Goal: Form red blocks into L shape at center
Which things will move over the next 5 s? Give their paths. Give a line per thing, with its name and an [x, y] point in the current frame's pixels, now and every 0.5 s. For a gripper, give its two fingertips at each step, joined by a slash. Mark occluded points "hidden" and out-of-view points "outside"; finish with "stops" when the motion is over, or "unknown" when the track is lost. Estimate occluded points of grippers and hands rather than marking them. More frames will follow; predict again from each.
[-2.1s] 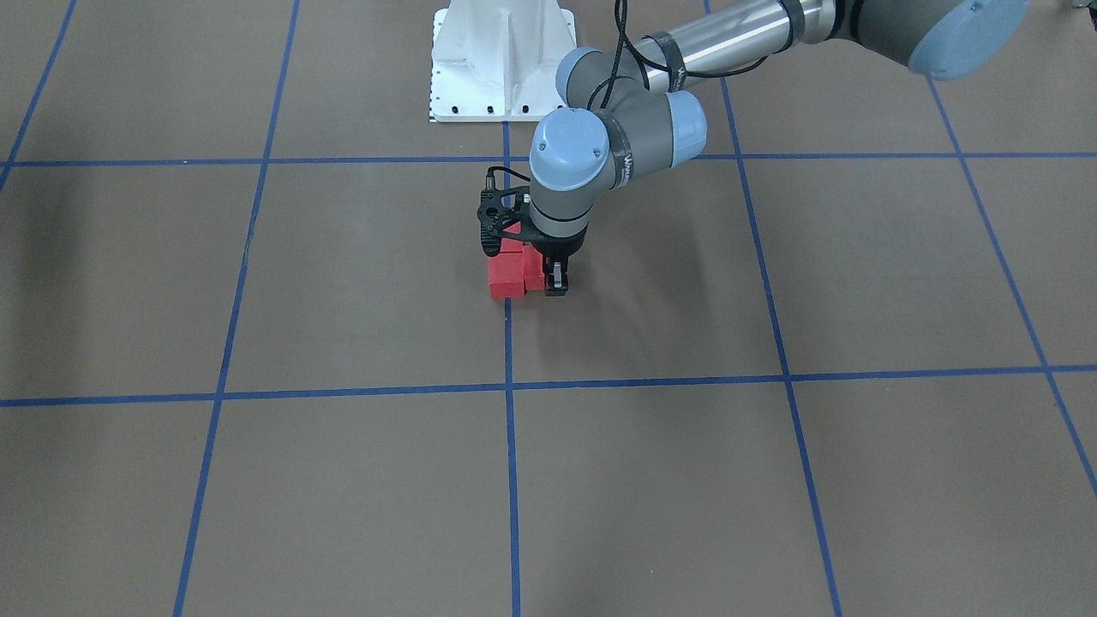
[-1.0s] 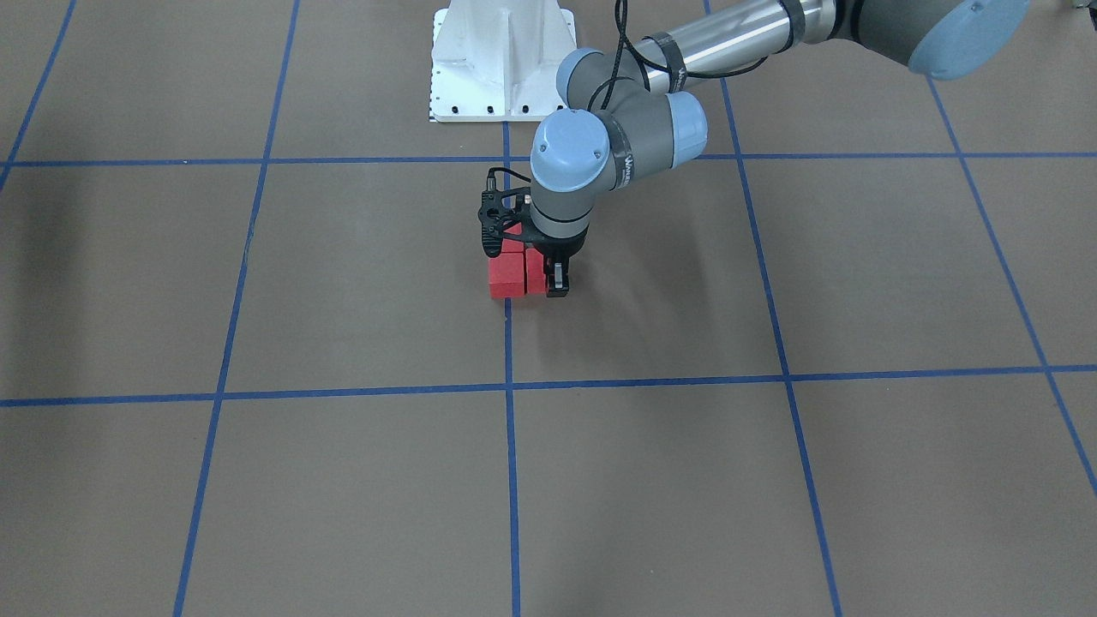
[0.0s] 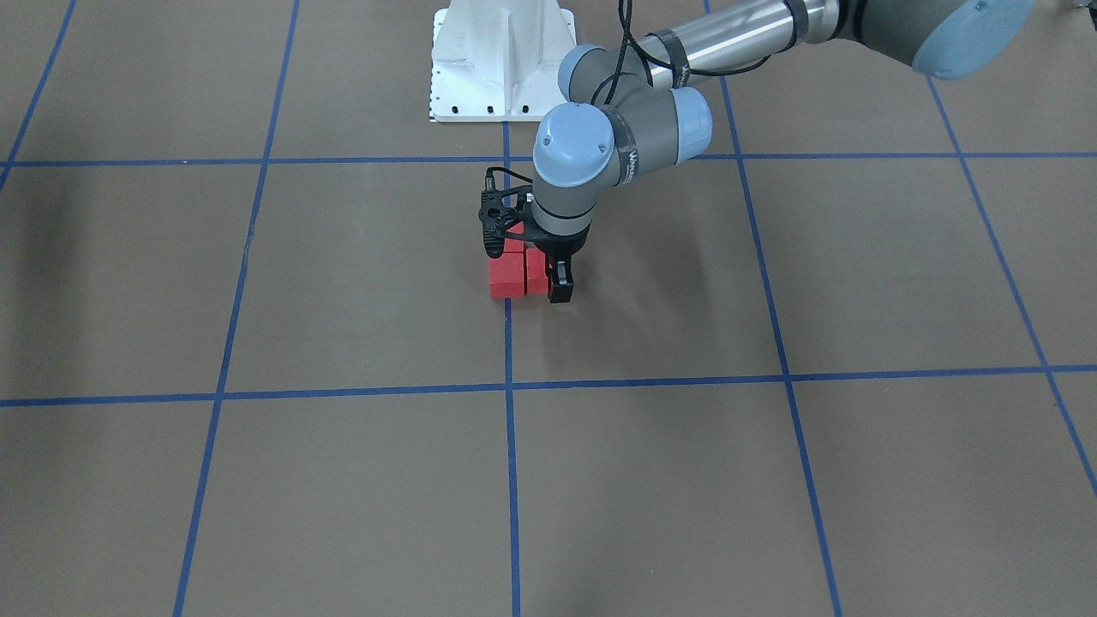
robot's left gripper: [554, 296]/[549, 249] [553, 296]/[547, 243] [566, 304]/[557, 249] [713, 365]/[681, 309] [984, 359]/[912, 324] outside outside outside stops

